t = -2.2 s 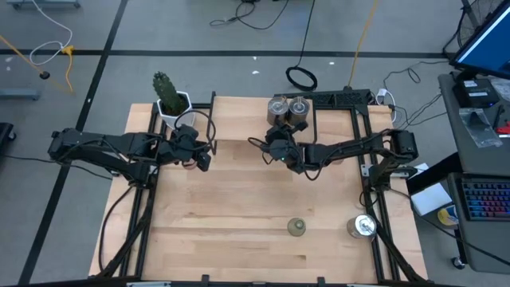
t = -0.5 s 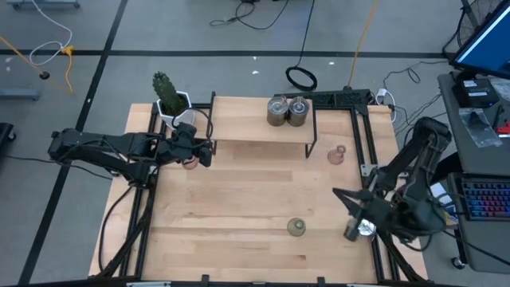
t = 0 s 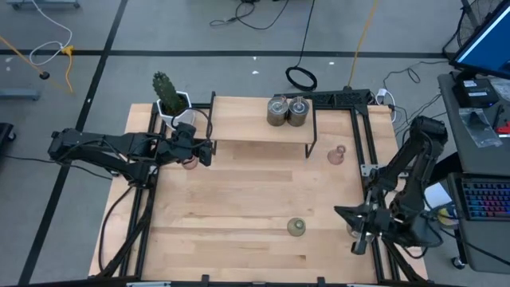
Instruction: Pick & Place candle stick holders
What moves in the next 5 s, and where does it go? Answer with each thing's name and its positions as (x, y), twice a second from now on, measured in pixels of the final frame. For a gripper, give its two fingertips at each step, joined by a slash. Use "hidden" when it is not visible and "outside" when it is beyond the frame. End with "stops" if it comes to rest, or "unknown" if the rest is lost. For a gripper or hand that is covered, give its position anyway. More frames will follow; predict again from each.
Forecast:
robot's right gripper: (336, 207)/(336, 207) (332, 199)/(332, 199) (332, 198)/(332, 198) (305, 201)/(305, 201) (303, 201)/(303, 201) (364, 217)/(364, 217) (376, 224)/(377, 221) (375, 227)/(382, 215) (375, 236)/(385, 219) (373, 236)/(381, 219) (371, 236)/(380, 219)

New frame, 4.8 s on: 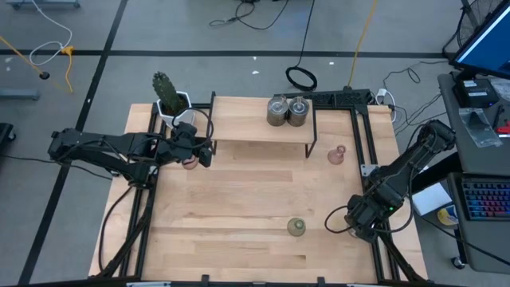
robot's right gripper: (373, 237)/(382, 219) (372, 236)/(380, 218) (369, 240)/(376, 222) (366, 242)/(373, 225) (364, 242)/(373, 226) (363, 242)/(374, 227) (358, 245)/(367, 229) (360, 245)/(371, 228) (364, 239)/(378, 222) (357, 234)/(369, 217) (355, 234)/(368, 217)

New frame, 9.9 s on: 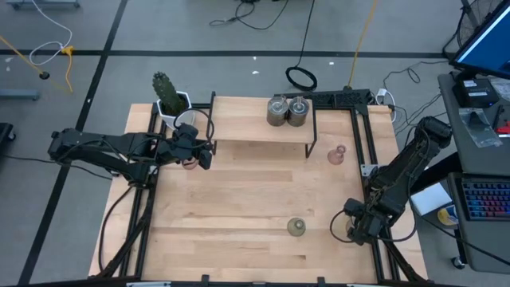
glass jar with silver lid: (359, 227) (359, 227) (359, 227) (359, 227) (357, 222) (346, 210) (327, 191) (303, 163) (292, 140) (289, 133) (288, 129)
robot's right gripper: (356, 237)/(366, 220) (357, 237)/(366, 220) (356, 237)/(363, 221) (356, 237)/(363, 221) (359, 235)/(366, 217) (350, 222)/(356, 204) (329, 201)/(334, 181) (306, 176)/(310, 154) (295, 153)/(296, 133) (292, 140)/(292, 120) (292, 141)/(292, 121)

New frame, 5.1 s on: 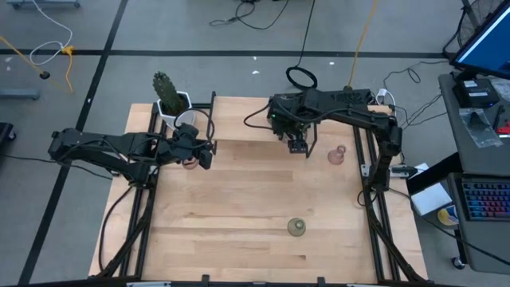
robot's right gripper: (292, 141)/(291, 122) (291, 139)/(289, 120) (290, 139)/(288, 119) (290, 138)/(288, 118) (289, 138)/(288, 118) (290, 137)/(288, 117) (291, 138)/(288, 116) (291, 134)/(289, 112) (291, 133)/(289, 111) (293, 132)/(290, 110) (298, 151)/(294, 128)

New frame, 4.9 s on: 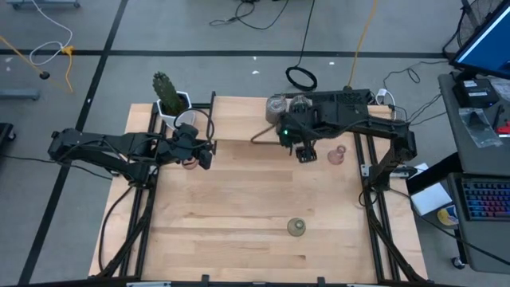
robot's right gripper: (296, 146)/(292, 123) (296, 163)/(292, 141) (296, 162)/(292, 140) (294, 156)/(291, 140) (290, 143)/(290, 140) (290, 138)/(290, 137) (290, 133)/(290, 133) (289, 133)/(289, 133) (309, 159)/(309, 159) (332, 189)/(332, 188) (331, 211)/(331, 211)

